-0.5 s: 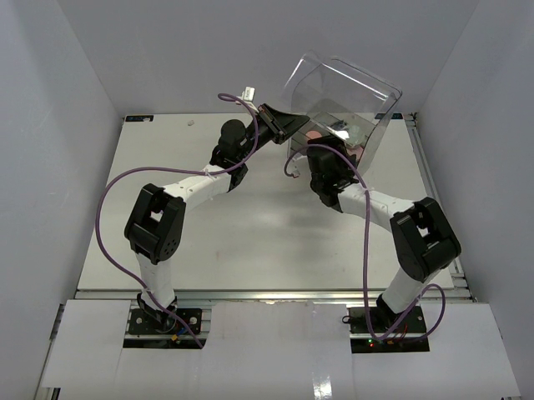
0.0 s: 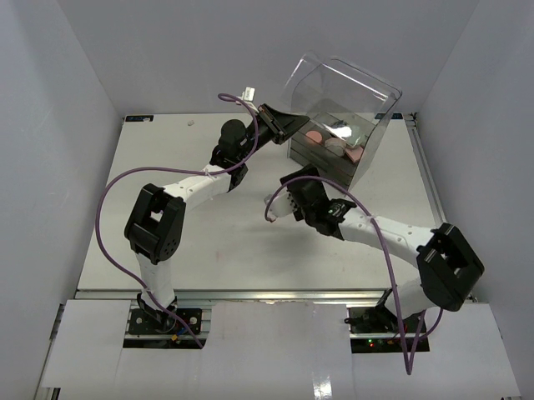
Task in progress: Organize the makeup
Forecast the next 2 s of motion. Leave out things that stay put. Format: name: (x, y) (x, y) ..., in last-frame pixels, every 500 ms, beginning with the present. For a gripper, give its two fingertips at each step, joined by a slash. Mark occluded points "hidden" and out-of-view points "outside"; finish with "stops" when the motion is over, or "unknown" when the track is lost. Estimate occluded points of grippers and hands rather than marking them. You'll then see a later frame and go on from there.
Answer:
clear plastic organizer lid: (333, 97) (337, 115) stops
robot's left gripper: (307, 118)/(307, 117) (284, 155)/(290, 146) (255, 156)/(270, 162) (226, 178)/(246, 194) (226, 180)/(247, 196)
robot's right gripper: (318, 189)/(310, 165) (321, 237)/(322, 208) (332, 217)/(348, 196) (335, 212)/(354, 197) (341, 205)/(363, 192)

